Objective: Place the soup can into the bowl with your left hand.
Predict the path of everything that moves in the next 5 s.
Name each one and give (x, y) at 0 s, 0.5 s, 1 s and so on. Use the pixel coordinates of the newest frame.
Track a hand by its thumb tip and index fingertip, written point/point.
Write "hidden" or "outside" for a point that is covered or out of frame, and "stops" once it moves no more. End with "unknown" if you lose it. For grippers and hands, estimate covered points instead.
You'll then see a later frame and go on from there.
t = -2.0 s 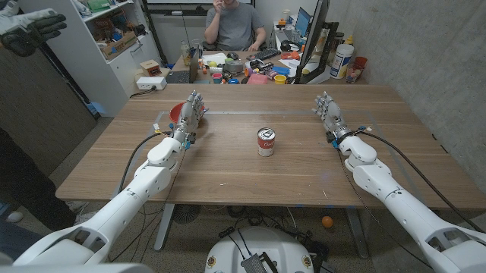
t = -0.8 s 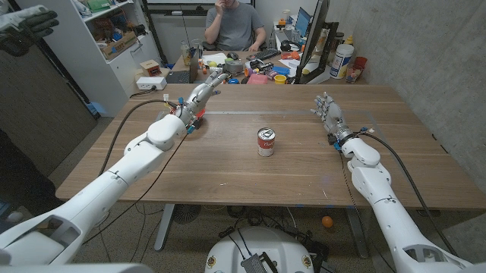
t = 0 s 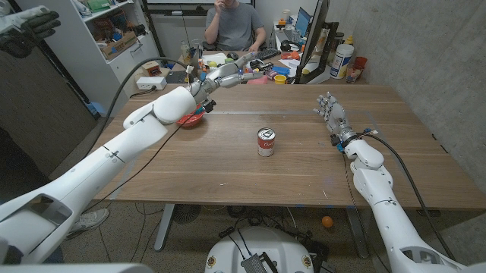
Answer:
left robot hand: (263, 74)/(257, 53) (276, 81)/(279, 52) (281, 93)/(287, 61) (284, 104)/(293, 71) (281, 111)/(293, 80) (277, 118)/(294, 90) (274, 125)/(293, 101) (271, 133)/(291, 110) (268, 137)/(289, 119) (266, 142)/(288, 128) (265, 147)/(287, 134)
gloved human hand: (47, 9)/(58, 14) (49, 9)/(60, 14) (50, 10)/(61, 16) (51, 11)/(63, 17) (53, 12)/(64, 18) (54, 13)/(66, 19) (56, 15)/(67, 20) (58, 15)/(70, 21) (60, 17)/(72, 23) stops

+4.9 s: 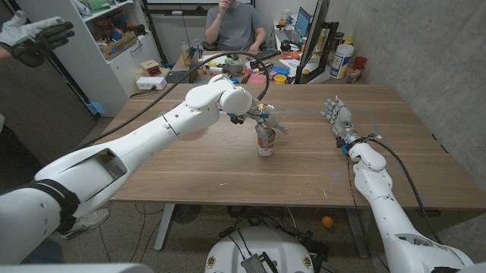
red and white soup can: (266, 142) (266, 142) (265, 146) (268, 144) (270, 140) (267, 133) (262, 123) (256, 113) (247, 105) (235, 100) (224, 97)
left robot hand: (265, 146)/(287, 133) (264, 151)/(285, 139) (260, 152)/(286, 141) (260, 152)/(279, 143) (262, 149)/(280, 139) (261, 142)/(278, 132) (257, 132)/(274, 121) (251, 123)/(267, 112) (242, 115)/(257, 103) (232, 110)/(245, 99) (220, 106)/(233, 95)

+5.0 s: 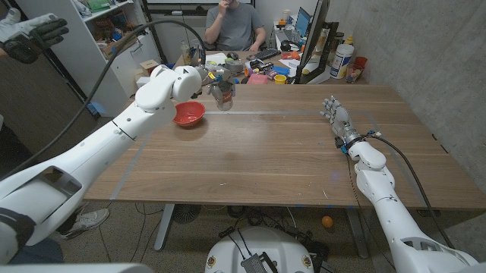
red and white soup can: (224, 97) (212, 96) (199, 94) (186, 93) (177, 92) (180, 90) (188, 97) (189, 106) (187, 110) (184, 112) (181, 114)
left robot hand: (220, 106)/(233, 95) (208, 105)/(221, 93) (197, 103)/(208, 91) (185, 103)/(196, 90) (176, 101)/(186, 88) (178, 100)/(188, 87) (188, 107)/(197, 93) (188, 116)/(197, 102) (184, 120)/(194, 109) stops

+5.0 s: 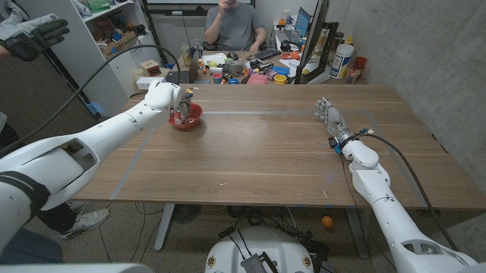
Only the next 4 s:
left robot hand: (182, 123)/(191, 111) (187, 122)/(192, 109) (190, 122)/(193, 107) (190, 118)/(192, 101) (188, 110)/(190, 93) (186, 100)/(187, 80) (184, 90)/(184, 64) (186, 79)/(183, 50) (185, 69)/(185, 42)
gloved human hand: (56, 17)/(68, 22) (55, 16)/(67, 22) (54, 16)/(66, 22) (53, 16)/(64, 22) (51, 17)/(62, 23) (48, 18)/(60, 24) (45, 18)/(56, 23) (38, 18)/(48, 23) (27, 18)/(36, 25)

